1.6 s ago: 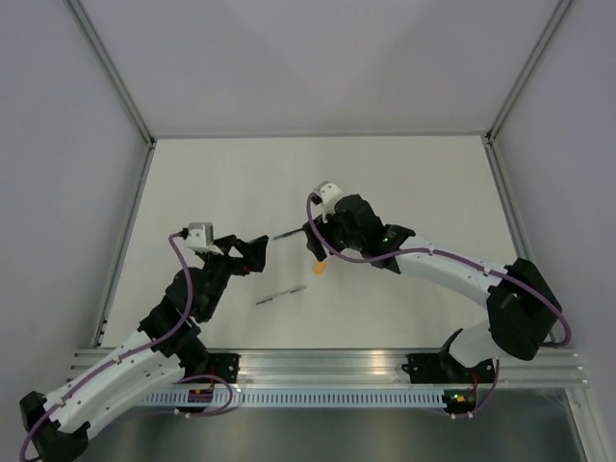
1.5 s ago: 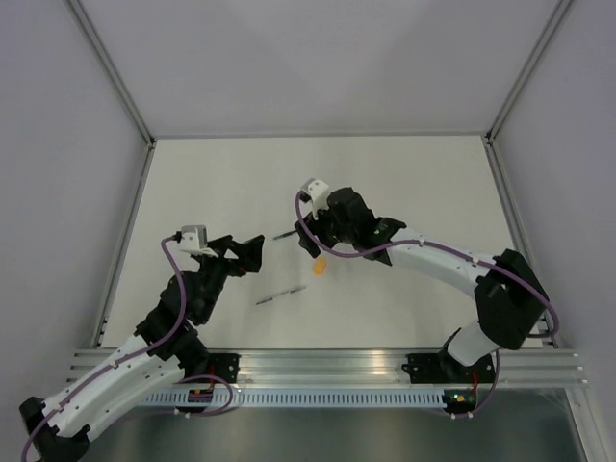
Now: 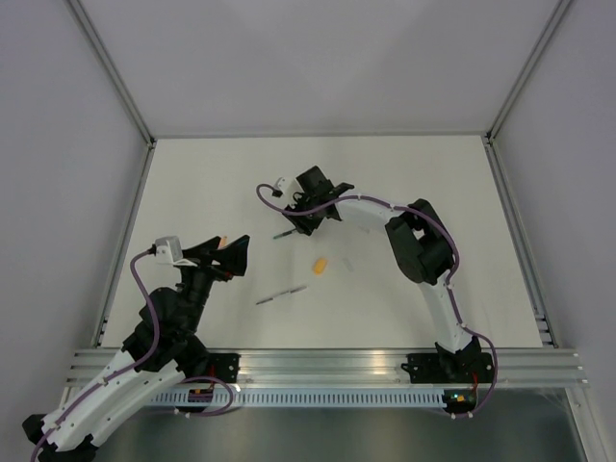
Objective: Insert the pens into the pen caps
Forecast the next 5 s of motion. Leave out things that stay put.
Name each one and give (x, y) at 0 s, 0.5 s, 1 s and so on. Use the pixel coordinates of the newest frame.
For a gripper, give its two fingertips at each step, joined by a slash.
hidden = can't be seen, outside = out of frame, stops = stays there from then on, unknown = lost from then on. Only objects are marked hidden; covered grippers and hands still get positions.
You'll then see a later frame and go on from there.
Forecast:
green pen: (292, 232) (298, 229) (304, 218) (310, 199) (304, 211) (299, 223) (293, 232) (290, 242) (280, 249) (266, 250) (263, 249)
robot's left gripper: (221, 236)/(247, 235) (220, 240)/(246, 237) (243, 245)/(266, 243) (280, 242)/(298, 245) (291, 233)/(307, 238) (297, 234)/(309, 238) (300, 232)/(306, 234) (303, 233)/(303, 233) (289, 250)/(289, 250) (274, 246)/(274, 246) (273, 247)/(273, 247)
robot's right gripper: (301, 231)/(306, 222) (304, 237)/(304, 236) (309, 227)/(310, 227) (321, 215)/(322, 215) (311, 235)/(311, 235) (305, 244)/(306, 243) (299, 250)/(299, 250) (301, 254)/(318, 240) (345, 253)/(358, 247) (343, 267)/(354, 261) (343, 268)/(352, 263)

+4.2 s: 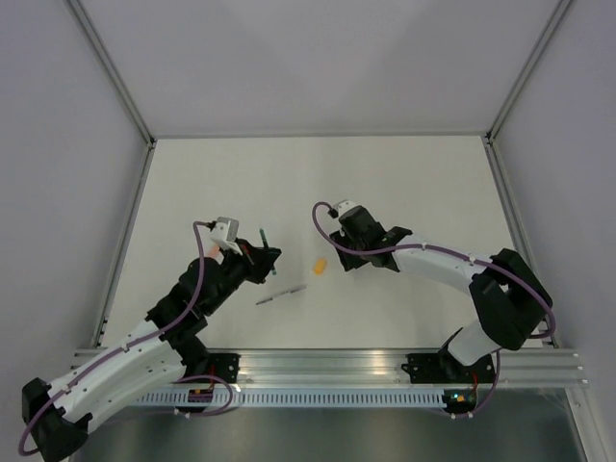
green pen: (268, 251) (264, 250) (262, 249) (269, 253) (292, 271) (298, 282) stops
clear pen cap: hidden hidden hidden hidden (322, 193) (300, 217) (295, 232) (295, 238) (295, 241) (294, 248) (296, 258)
robot's left gripper: (278, 249)/(278, 249) (273, 246)/(273, 246) (272, 247)/(272, 247) (272, 246)/(272, 246) (308, 272)/(308, 272) (314, 286)/(314, 286) (311, 285)/(311, 285) (311, 284)/(311, 284) (311, 284)/(311, 284) (311, 284)/(311, 284) (311, 289)/(311, 289)
robot's right gripper: (343, 261)/(354, 255) (343, 268)/(352, 263) (344, 265)/(350, 262) (347, 263)/(350, 262) (329, 198)/(332, 197) (297, 215)/(299, 212) (296, 230)/(297, 228) (296, 239)/(297, 237) (294, 239)/(295, 237) (292, 246)/(293, 244) (297, 257)/(298, 255)

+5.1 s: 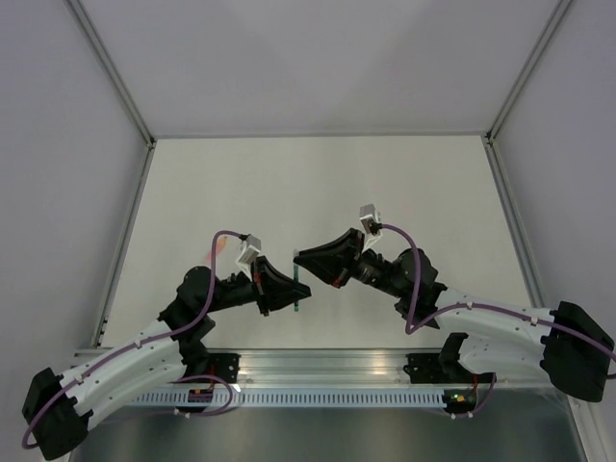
robot's right gripper: (295, 257)/(296, 255) (290, 258)/(291, 255) (290, 272)/(297, 258) (285, 256)/(298, 232) (277, 248)/(284, 237) (284, 257)/(285, 255) (288, 261)/(288, 260) (287, 263)/(288, 261) (288, 260)/(289, 259) stops

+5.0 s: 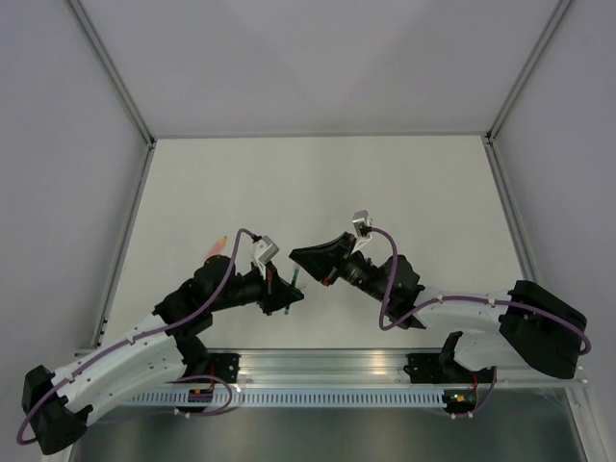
green pen: (293, 291) (291, 293) (285, 280) (274, 254) (282, 262) (284, 270) (279, 270) (283, 272) (293, 264) (349, 250) (349, 280)
clear pen cap: (299, 265) (297, 267) (286, 254) (264, 230) (274, 238) (274, 248) (262, 253) (266, 254) (278, 246) hidden hidden
robot's left gripper: (302, 290)/(302, 290) (300, 293)/(300, 293) (299, 286)/(299, 286) (289, 251)/(289, 251) (297, 263)/(297, 263) (301, 273)/(301, 273) (300, 274)/(300, 274) (303, 276)/(303, 276) (303, 270)/(308, 284) (299, 256)/(315, 277) (271, 242)/(296, 254)
robot's right gripper: (290, 257)/(291, 256) (287, 267)/(288, 266) (286, 278)/(287, 277) (290, 315)/(304, 295) (302, 273)/(319, 251) (258, 266)/(275, 246) (265, 256)/(272, 249) (271, 261)/(280, 251) (280, 254)/(280, 254) (348, 223)/(348, 223) (350, 261)/(353, 261)

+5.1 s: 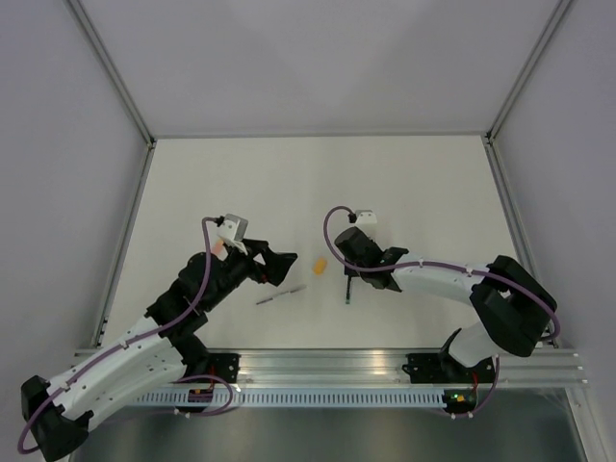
gray and white pen: (281, 295) (281, 295) (281, 295) (281, 295) (281, 295) (281, 295) (281, 295) (281, 295) (284, 292) (271, 288) (259, 283)
robot's left gripper: (269, 242)/(295, 253) (264, 242)/(291, 251) (275, 264)/(301, 273) (275, 282)/(299, 291) (272, 258)/(296, 249) (274, 272)/(284, 249) (270, 297)/(276, 276) (283, 305)/(289, 286) (294, 295)/(294, 295) (276, 294)/(276, 294) (265, 292)/(265, 292)
robot's right gripper: (349, 262)/(355, 261) (350, 248)/(357, 247) (363, 252)/(372, 253) (358, 253)/(363, 254) (359, 247)/(365, 248) (359, 246)/(366, 246) (360, 247)/(367, 247) (358, 247)/(365, 248) (358, 248)/(365, 248) (353, 250)/(361, 249) (345, 253)/(352, 252)

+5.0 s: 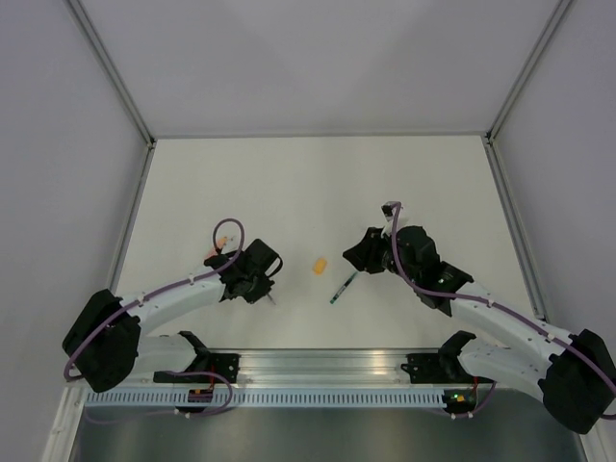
gray and white pen: (259, 283) (287, 270) (298, 269) (300, 268) (300, 265) (303, 262) (288, 254) (266, 248) stops
robot's left gripper: (266, 291)/(266, 291) (291, 280)/(291, 280) (302, 279)/(302, 279) (302, 280)/(307, 281) (303, 282)/(311, 285) (310, 274)/(310, 274) (299, 263)/(299, 263) (271, 253)/(271, 253) stops
robot's right gripper: (344, 253)/(351, 252) (314, 246)/(331, 239) (287, 255)/(301, 246) (290, 254)/(290, 254) (290, 249)/(290, 249) (292, 249)/(293, 248) (328, 213)/(347, 209) (348, 207)/(364, 203) (354, 220)/(365, 211) (362, 228)/(371, 221) (360, 232)/(365, 228)

